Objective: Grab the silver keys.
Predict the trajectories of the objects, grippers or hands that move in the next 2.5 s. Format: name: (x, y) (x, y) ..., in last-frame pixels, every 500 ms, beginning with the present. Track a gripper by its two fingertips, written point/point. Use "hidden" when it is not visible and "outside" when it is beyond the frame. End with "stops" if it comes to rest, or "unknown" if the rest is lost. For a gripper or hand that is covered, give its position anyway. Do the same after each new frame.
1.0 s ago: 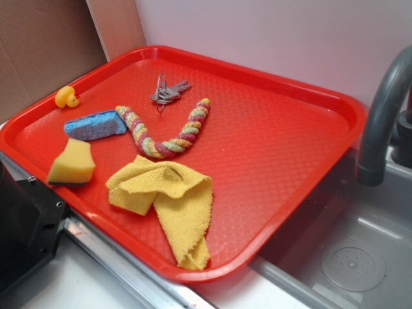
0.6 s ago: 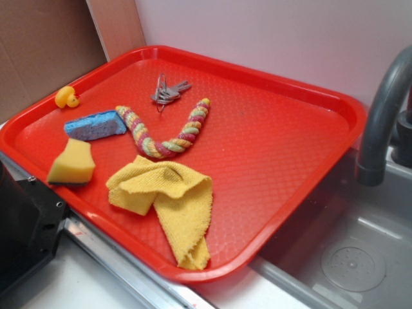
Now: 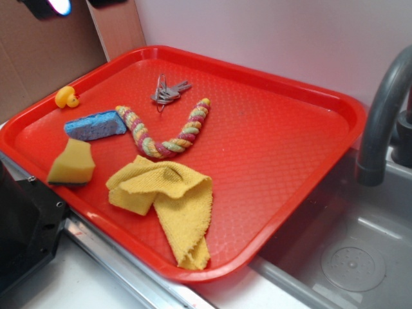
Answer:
robot's right gripper: (71, 17)/(117, 7) (98, 46)/(143, 40) (97, 47)/(143, 40) (140, 80)/(184, 80) (162, 94)/(199, 97) (161, 100)/(176, 101)

